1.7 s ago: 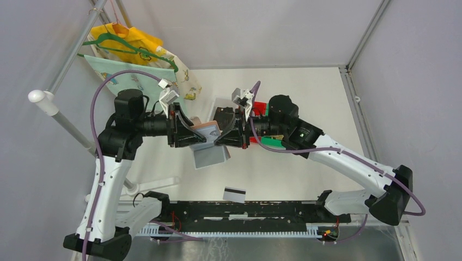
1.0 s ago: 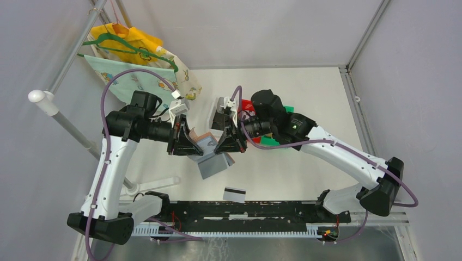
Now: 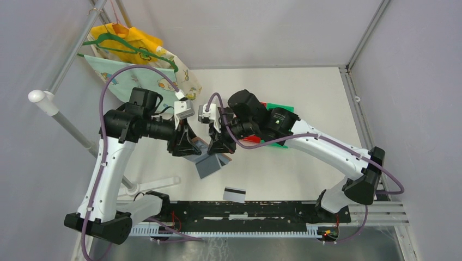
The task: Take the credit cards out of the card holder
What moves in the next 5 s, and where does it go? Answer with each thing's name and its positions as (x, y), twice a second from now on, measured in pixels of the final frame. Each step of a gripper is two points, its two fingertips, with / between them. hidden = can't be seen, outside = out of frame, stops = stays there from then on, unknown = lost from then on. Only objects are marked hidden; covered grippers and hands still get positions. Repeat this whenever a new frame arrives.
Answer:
tan card holder with blue sleeves: (207, 158) (210, 156) (213, 154) (216, 152) (216, 153) (220, 156) (219, 155) (219, 157) (219, 159) (219, 161) (217, 155)
silver-white credit card: (199, 150) (202, 150) (204, 150) (206, 150) (207, 153) (210, 158) (208, 157) (207, 159) (208, 160) (209, 162) (208, 155)
robot's left gripper: (200, 142)/(202, 152) (203, 156)/(203, 158) (206, 153)/(206, 153) (210, 146)/(210, 146) (210, 146)/(210, 156) (209, 152)/(209, 157) (206, 161)/(206, 167) (206, 162)/(206, 167) (207, 159)/(207, 161) (209, 164)/(209, 165) (209, 162)/(209, 162)
robot's right gripper: (208, 152)/(208, 152) (212, 157)/(212, 157) (215, 154)/(218, 139) (223, 161)/(222, 146) (224, 151)/(224, 147) (226, 155)/(226, 152) (223, 154)/(223, 150) (223, 156)/(223, 152) (224, 158)/(224, 154) (224, 162)/(224, 158) (226, 163)/(222, 145)

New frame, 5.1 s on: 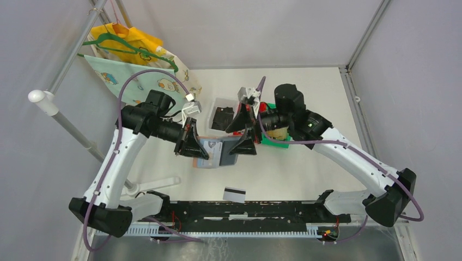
tan card holder with blue sleeves: (216, 152) (204, 132) (203, 134) stops
silver-white credit card: (208, 153) (199, 134) (198, 136) (199, 139) (199, 140) (201, 140) (205, 139) (213, 136) (240, 125) (248, 122) (249, 122)
robot's left gripper: (209, 156)/(209, 156) (198, 136)/(198, 136) (199, 139)/(199, 139) stops
robot's right gripper: (228, 151)/(226, 132) (228, 144)/(227, 134) (216, 149)/(214, 141) (212, 147)/(210, 142) (207, 142)/(207, 141) (208, 141)/(208, 141) (210, 142)/(210, 140) (210, 140)/(210, 140) (240, 127)/(240, 127) (252, 120)/(252, 120) (252, 118)/(252, 118)

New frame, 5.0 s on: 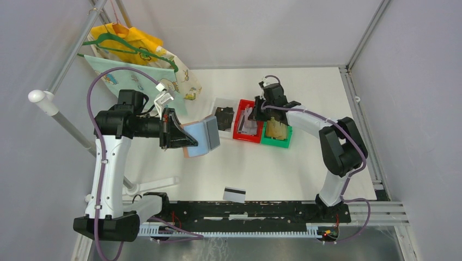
robot's left gripper: (198, 142)/(198, 142) (198, 143)/(198, 143) (198, 143)/(198, 144) (197, 142)/(197, 143) (195, 145)/(195, 145) (189, 141)/(189, 141) (188, 141)/(188, 141) (187, 146)/(187, 147) (188, 142)/(188, 142) (191, 136)/(191, 136) (192, 136)/(192, 136)
robot's right gripper: (249, 118)/(249, 118) (248, 118)/(250, 118) (242, 110)/(257, 110) (232, 131)/(236, 125) (219, 140)/(218, 131) (215, 128)/(210, 120) (228, 138)/(229, 121) (221, 139)/(221, 119) (231, 152)/(222, 127) (217, 158)/(213, 132) (215, 153)/(215, 131)

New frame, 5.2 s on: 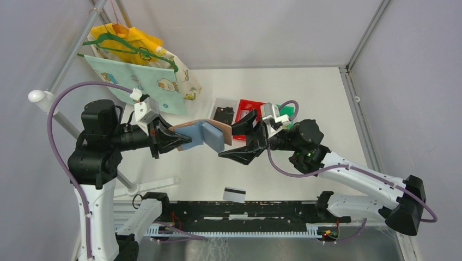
tan card holder with blue sleeves: (201, 135) (201, 134) (201, 134) (201, 134) (201, 132) (201, 133) (186, 127) (192, 128) (199, 130) (205, 131) (205, 127)
robot's left gripper: (192, 136)/(192, 136) (192, 136)/(192, 136) (192, 136)/(192, 136) (192, 136)/(192, 136) (192, 135)/(192, 135) (192, 136)/(192, 136) (188, 127)/(195, 149) (189, 130)/(197, 151) (189, 127)/(197, 144) (195, 136)/(197, 144) (191, 130)/(198, 142)
robot's right gripper: (218, 153)/(217, 133) (215, 150)/(216, 125) (216, 151)/(215, 132) (215, 148)/(216, 126) (215, 142)/(216, 129) (210, 140)/(210, 129) (200, 128)/(201, 125) (214, 131)/(216, 128) (213, 141)/(215, 137) (216, 135)/(218, 131) (212, 134)/(213, 131)

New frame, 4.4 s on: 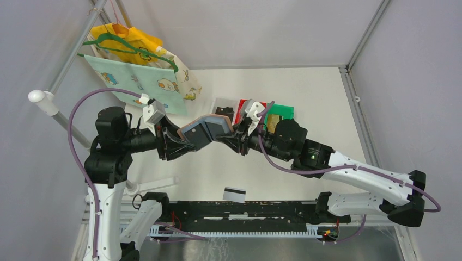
tan card holder with blue sleeves: (205, 131) (205, 128) (205, 124) (208, 122) (210, 120) (209, 119) (208, 119) (208, 120) (209, 124) (209, 132) (210, 140)
black credit card: (196, 136) (194, 132) (192, 127) (193, 123) (195, 120) (195, 120) (194, 119) (195, 120) (197, 124) (198, 131) (199, 138)
robot's left gripper: (195, 136)/(197, 145) (191, 130)/(198, 142) (194, 127)/(198, 137) (193, 122)/(195, 127) (191, 124)/(193, 130) (190, 122)/(192, 126) (192, 121)/(193, 123) (193, 122)/(193, 122) (195, 128)/(195, 128) (197, 142)/(197, 142) (197, 144)/(197, 144)
robot's right gripper: (216, 136)/(218, 132) (212, 134)/(213, 131) (214, 132)/(215, 129) (215, 131)/(216, 129) (216, 128)/(216, 127) (214, 128)/(215, 126) (212, 130)/(213, 128) (214, 135)/(216, 127) (225, 122)/(231, 108) (215, 133)/(214, 109) (203, 140)/(201, 131)

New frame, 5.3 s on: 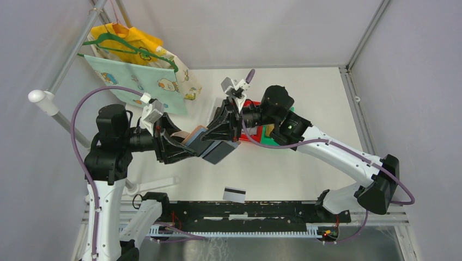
tan card holder with blue sleeves: (209, 144) (207, 144) (205, 140) (201, 129) stops
black credit card: (199, 142) (198, 142) (196, 139) (196, 129) (196, 127) (196, 127) (196, 129) (199, 129) (200, 130) (201, 130) (209, 134)
robot's left gripper: (197, 141)/(198, 150) (198, 145)/(198, 145) (198, 136)/(198, 136) (197, 126)/(197, 126) stops
robot's right gripper: (200, 136)/(200, 136) (196, 141)/(196, 141) (213, 125)/(213, 110) (211, 136)/(210, 129) (205, 141)/(203, 135) (204, 141)/(202, 135) (200, 134)/(199, 133) (202, 133)/(202, 133) (206, 136)/(206, 136) (205, 135)/(204, 134) (212, 138)/(212, 138)

